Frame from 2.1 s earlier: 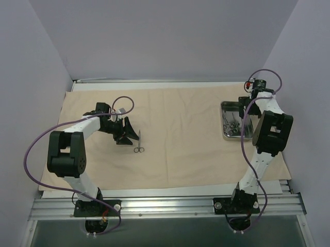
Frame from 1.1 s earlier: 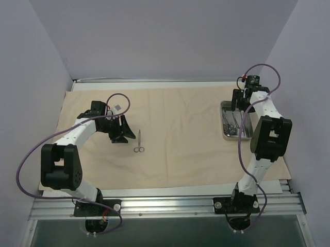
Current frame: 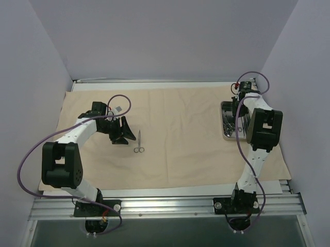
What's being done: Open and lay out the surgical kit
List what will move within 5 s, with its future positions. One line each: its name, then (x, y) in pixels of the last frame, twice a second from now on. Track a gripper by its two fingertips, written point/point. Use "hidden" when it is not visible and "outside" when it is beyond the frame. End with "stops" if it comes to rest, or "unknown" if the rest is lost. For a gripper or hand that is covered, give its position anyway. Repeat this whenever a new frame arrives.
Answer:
robot's left gripper: (129, 143)/(135, 138) (129, 140)/(136, 136) (133, 137)/(140, 133) stops
robot's right gripper: (235, 117)/(237, 117) (238, 117)/(240, 118) (241, 108)/(245, 109) (238, 128)/(243, 129) (236, 130)/(241, 132) (237, 130)/(242, 131) (238, 128)/(239, 128) (237, 119)/(239, 120) (232, 121)/(236, 122) (232, 123)/(235, 124) (233, 124)/(236, 125)

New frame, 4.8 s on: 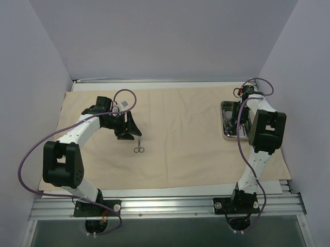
slender ring-handled forceps: (229, 122) (229, 120) (233, 109) (196, 108) (177, 108) (166, 108) (164, 111) (159, 124) (153, 139) stops
robot's left gripper: (135, 138)/(141, 134) (135, 138)/(141, 134) (137, 133)/(143, 128) (149, 128)/(155, 124) (158, 121)/(163, 117) (159, 119)/(163, 116) (161, 118)/(161, 118) (157, 129)/(157, 129) (150, 144)/(150, 144) stops
robot's right gripper: (233, 124)/(236, 125) (233, 124)/(235, 125) (239, 118)/(240, 119) (207, 117)/(209, 117) (182, 116)/(183, 117) (173, 119)/(174, 119) (170, 120)/(171, 121) (169, 116)/(182, 121) (193, 116)/(207, 121) stops

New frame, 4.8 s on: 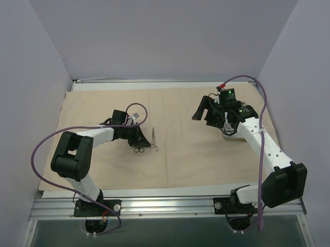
robot's left gripper: (150, 145)/(150, 145) (150, 148)/(150, 148) (149, 148)/(150, 148) (144, 150)/(150, 146) (145, 137)/(151, 134) (139, 132)/(146, 130) (136, 132)/(143, 130) (136, 133)/(142, 131) stops
robot's right gripper: (193, 118)/(207, 123) (192, 119)/(206, 125) (192, 120)/(205, 125) (191, 117)/(208, 123) (215, 107)/(225, 112) (231, 115)/(237, 117) (230, 125)/(236, 127) (230, 126)/(234, 128) (229, 128)/(237, 130) (230, 132)/(235, 134) (229, 135)/(234, 136)

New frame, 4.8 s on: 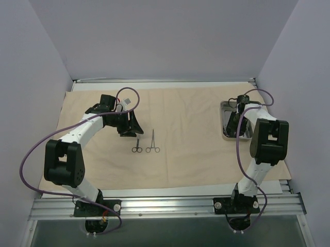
steel surgical scissors: (227, 124) (227, 123) (227, 122) (227, 122) (228, 122) (230, 120) (237, 116) (213, 105) (184, 98) (162, 101) (157, 102)
robot's left gripper: (137, 135)/(143, 132) (137, 135)/(143, 133) (137, 135)/(143, 132) (137, 136)/(143, 133) (137, 136)/(143, 133) (137, 136)/(143, 133) (137, 135)/(143, 132) (142, 127)/(147, 123) (148, 119)/(153, 115) (153, 117)/(157, 114) (154, 116)/(157, 113)
robot's right gripper: (229, 135)/(235, 137) (231, 134)/(233, 134) (235, 126)/(238, 127) (232, 128)/(237, 129) (231, 130)/(236, 131) (233, 130)/(234, 130) (240, 126)/(241, 126) (231, 113)/(233, 114) (184, 106)/(185, 107) (166, 110)/(167, 111) (163, 112)/(164, 113)

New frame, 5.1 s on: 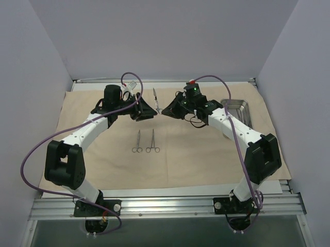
steel surgical scissors: (157, 102) (155, 103) (155, 104) (145, 123) (139, 139) (138, 142) stops
robot's left gripper: (154, 116)/(157, 113) (155, 113)/(155, 113) (154, 114)/(154, 114) (143, 132)/(143, 132) (136, 147)/(136, 147) (136, 149)/(136, 149) (135, 148)/(135, 148) (134, 148)/(136, 147) (132, 149)/(136, 147) (130, 150)/(134, 148) (126, 133)/(133, 131)
robot's right gripper: (162, 112)/(163, 113) (160, 114)/(162, 114) (160, 115)/(161, 116) (162, 107)/(177, 114) (185, 114)/(200, 119) (188, 115)/(203, 120) stops

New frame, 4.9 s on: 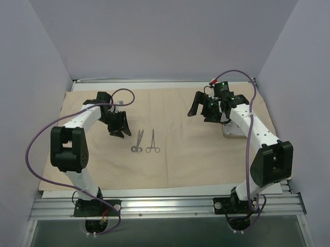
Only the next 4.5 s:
robot's left gripper: (125, 137)/(131, 135) (135, 135)/(143, 134) (133, 136)/(141, 135) (136, 135)/(143, 135) (137, 136)/(142, 136) (137, 136)/(140, 136) (138, 136)/(140, 136) (135, 135)/(142, 135) (133, 121)/(140, 121) (129, 121)/(135, 120)
robot's right gripper: (188, 115)/(205, 120) (189, 115)/(206, 120) (190, 115)/(207, 120) (190, 116)/(207, 121) (191, 116)/(207, 122) (191, 117)/(208, 122) (191, 118)/(207, 123) (194, 116)/(211, 122) (231, 110)/(242, 115) (233, 111)/(240, 113)

